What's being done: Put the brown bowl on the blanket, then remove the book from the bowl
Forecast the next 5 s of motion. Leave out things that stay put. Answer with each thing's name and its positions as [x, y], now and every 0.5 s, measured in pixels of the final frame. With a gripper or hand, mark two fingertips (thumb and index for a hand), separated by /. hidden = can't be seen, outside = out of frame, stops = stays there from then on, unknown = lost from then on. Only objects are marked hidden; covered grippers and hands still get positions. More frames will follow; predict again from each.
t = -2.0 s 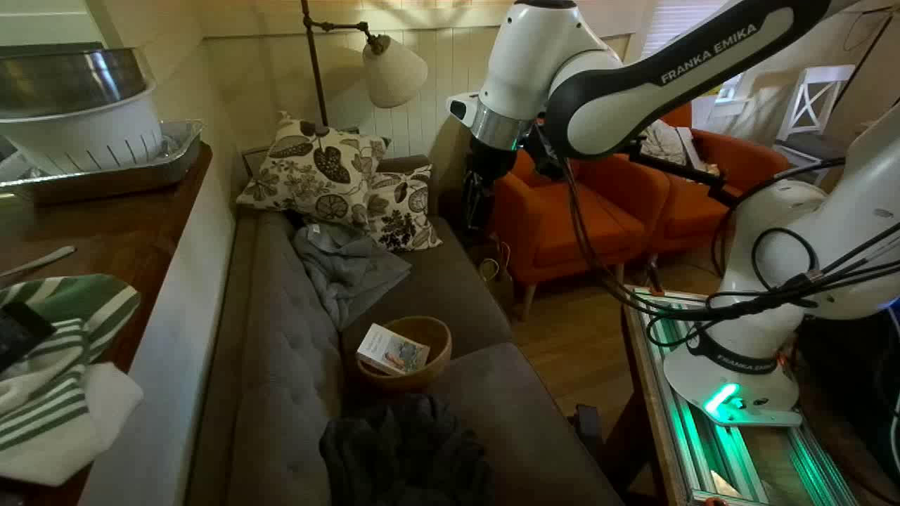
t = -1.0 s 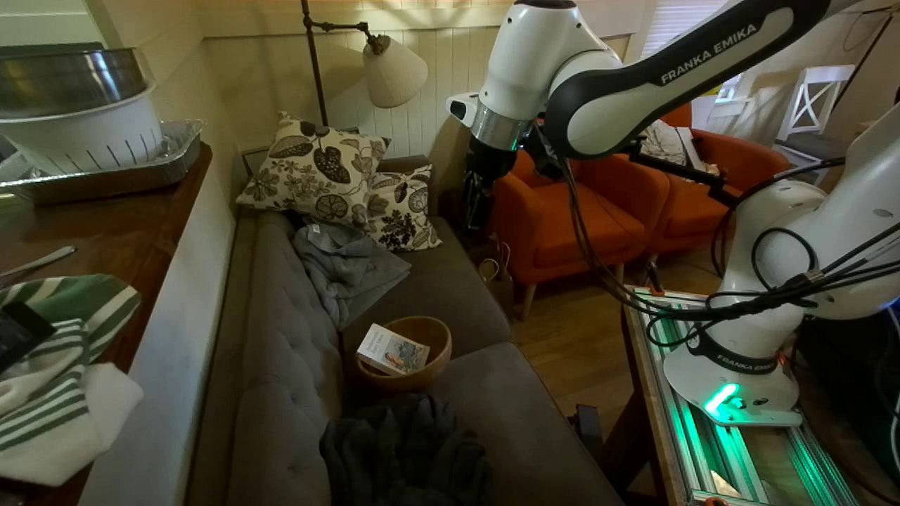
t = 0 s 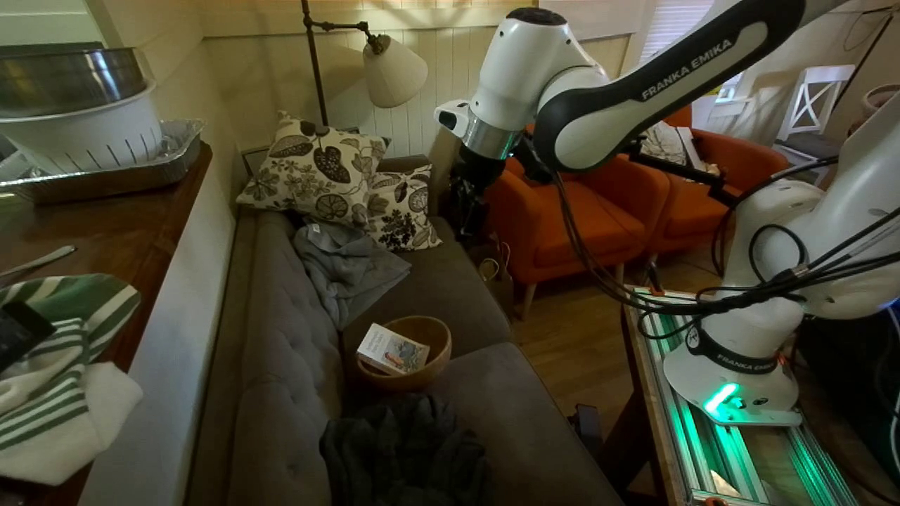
brown wooden bowl: [404, 353] [404, 353] [404, 353] [404, 353] [404, 353] [404, 353] [404, 353] [404, 353] [401, 353] [428, 336] [435, 308]
white paperback book: [392, 351] [392, 351] [392, 351] [392, 351] [392, 351] [392, 351] [392, 351] [392, 346] [390, 347] [417, 333] [426, 305]
operator's hand: outside outside outside [868, 118]/[854, 128] [857, 129]/[842, 138] [883, 95]/[869, 105] [889, 82]/[876, 91] [883, 82]/[868, 91] [889, 58]/[875, 67] outside outside
gripper: [450, 206]/[458, 238] [409, 251]/[429, 279] [397, 276]/[417, 300] [395, 301]/[416, 323] [405, 346]/[423, 363] [410, 357]/[426, 373] [402, 359]/[418, 379] [412, 370]/[422, 385] [420, 378]/[422, 382] [440, 366]/[441, 370] [453, 344]/[454, 348]

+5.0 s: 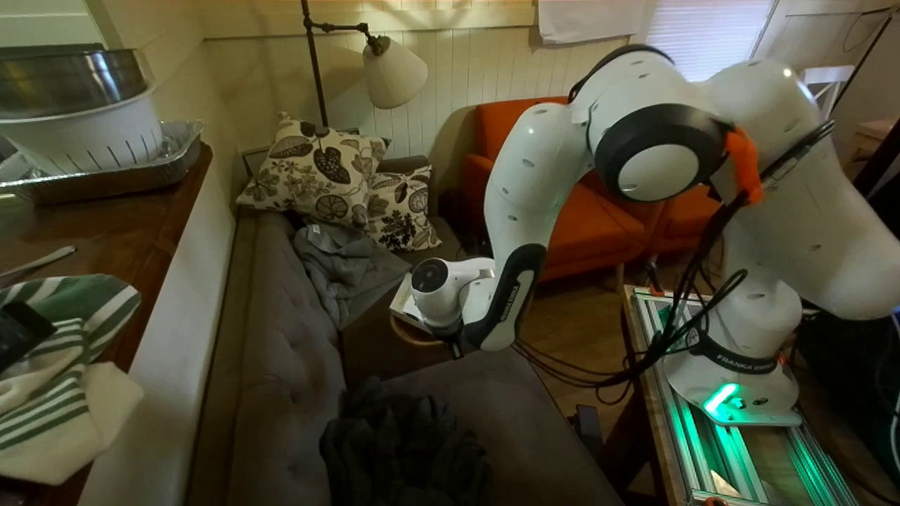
brown wooden bowl: [435, 308] [408, 303] [403, 320] [401, 339] [373, 381] [347, 434] [366, 461] [387, 477] stops
white paperback book: [426, 305] [390, 309] [382, 338] [380, 357] [349, 404] [331, 461] [355, 486] [378, 502] stops
operator's hand: outside outside [821, 6]/[806, 16] [844, 21]/[824, 31] [873, 20]/[856, 30] [877, 22]/[860, 34] [880, 22]/[864, 33] [877, 16]/[862, 26] [882, 14]/[866, 24] [861, 47]/[844, 59] [848, 74]/[830, 86]
gripper: [453, 344]/[454, 348] [432, 351]/[435, 356] [435, 361]/[439, 366] [437, 382]/[440, 387] [408, 427]/[412, 433] [394, 485]/[400, 490] outside [448, 493]/[465, 499] [427, 448]/[466, 454] [368, 444]/[412, 453] [359, 472]/[405, 481]

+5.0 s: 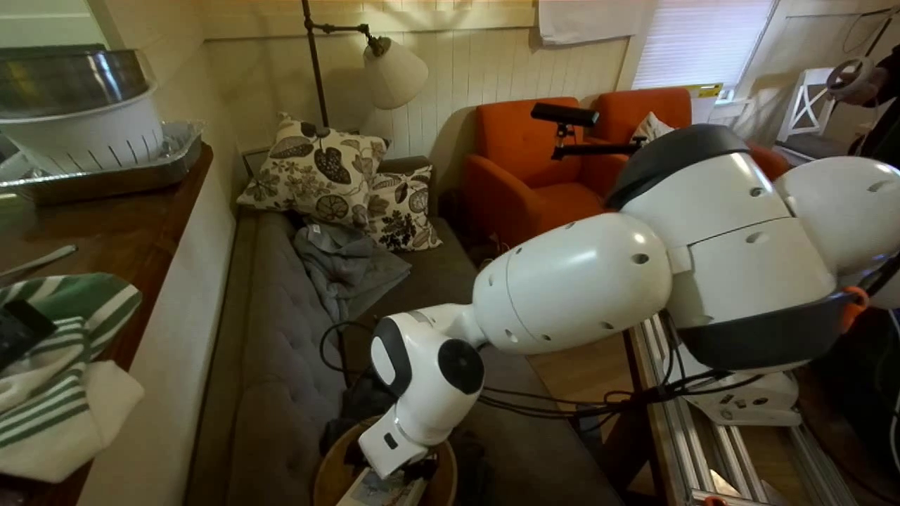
operator's hand: [848, 74]/[830, 86] [819, 51]/[799, 62] [823, 61]/[803, 72] [832, 73]/[813, 83] [834, 84]/[814, 94] [824, 89]/[806, 99] [824, 81]/[806, 90] [824, 84]/[805, 94] [821, 91]/[802, 101] stops
gripper: [359, 472]/[405, 481] [366, 475]/[411, 482] [370, 501]/[416, 505] outside outside [383, 474]/[415, 500] [390, 447]/[404, 459] [381, 451]/[391, 457] [364, 474]/[395, 485] [363, 491]/[398, 498] [378, 496]/[391, 499]

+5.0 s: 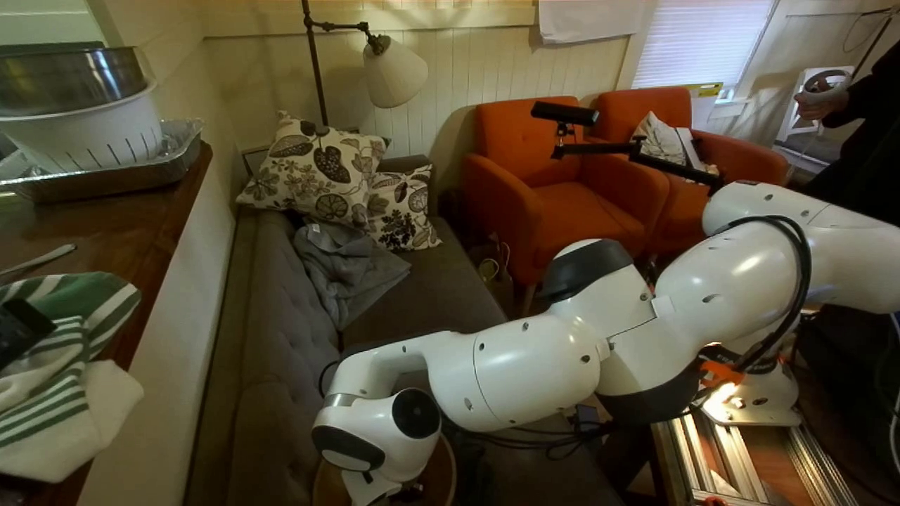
white paperback book: [371, 492] [371, 492] hidden hidden hidden [463, 372] [474, 306] [481, 225] [478, 146] [475, 129] [469, 65]
operator's hand: [814, 89]/[796, 98] [836, 58]/[818, 68] [844, 3]/[828, 13] outside outside [826, 114]/[808, 125] [769, 76]/[751, 86] [741, 65]/[725, 75] [749, 60]/[733, 70] outside outside
gripper: [378, 496]/[391, 499] [380, 495]/[391, 497] [382, 497]/[394, 499] [416, 474]/[426, 481] [454, 404]/[462, 413] [459, 376]/[465, 384] [470, 310]/[474, 319] [491, 231]/[491, 240] [471, 145]/[470, 155] [470, 138]/[469, 148] [460, 81]/[457, 91]

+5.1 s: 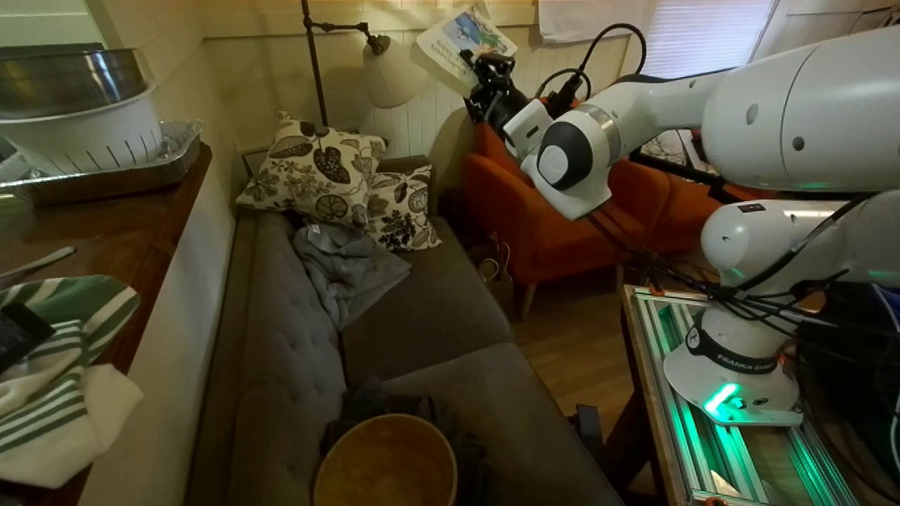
white paperback book: [467, 44] [422, 27] [395, 24] [386, 49] [351, 123] [316, 228] [335, 337] [346, 367] [350, 367] [382, 341] [403, 327]
operator's hand: outside [745, 117]/[733, 132] [761, 81]/[746, 92] [770, 47]/[755, 57] [755, 51]/[742, 63] [738, 45]/[726, 60] [742, 30]/[728, 44] [785, 50]/[770, 63] [841, 84]/[824, 96] [787, 54]/[771, 66] [736, 30]/[720, 42]
gripper: [460, 57]/[456, 68] [419, 35]/[412, 47] [397, 26]/[390, 38] [393, 31]/[387, 43] [347, 136]/[343, 148] [317, 234]/[314, 245] [331, 353]/[331, 365] [354, 374]/[356, 385] [354, 373]/[356, 384] [383, 348]/[385, 358] [405, 334]/[407, 343]

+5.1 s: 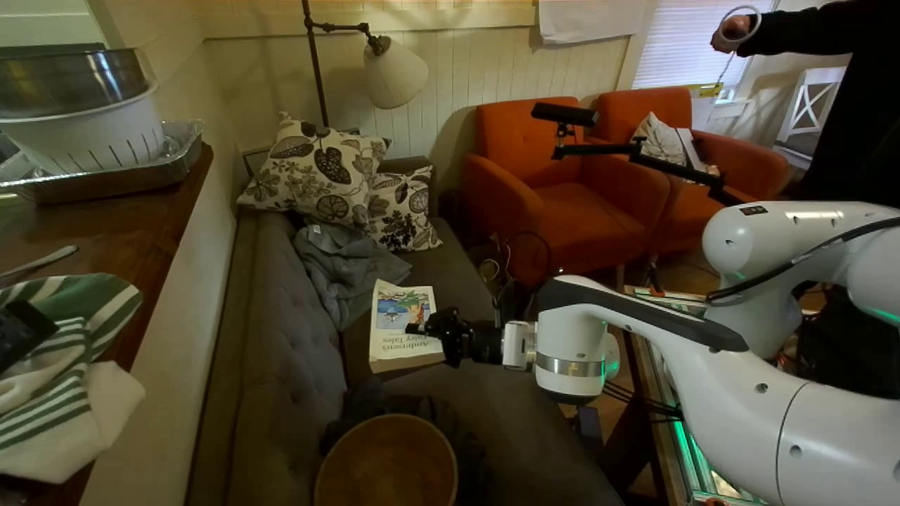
white paperback book: [405, 326] [423, 274] [418, 225] [389, 206] [360, 186] [321, 179] [317, 162] [289, 138] [243, 108] [193, 75] [197, 35]
operator's hand: [730, 27]/[713, 39] [707, 15]/[690, 25] [759, 73]/[742, 84] [747, 71]/[730, 83] [735, 70]/[718, 82] [727, 57]/[710, 69] [775, 94]/[761, 106] [740, 81]/[725, 91] [708, 72]/[693, 81] [680, 68]/[666, 75] outside
gripper: [408, 333]/[409, 341] [424, 282]/[424, 291] [421, 233]/[420, 243] [418, 222]/[416, 233] [378, 185]/[376, 196] [325, 194]/[324, 207] [323, 166]/[322, 179] [298, 154]/[297, 168] [248, 128]/[249, 143] [198, 90]/[202, 107] [202, 38]/[205, 57]

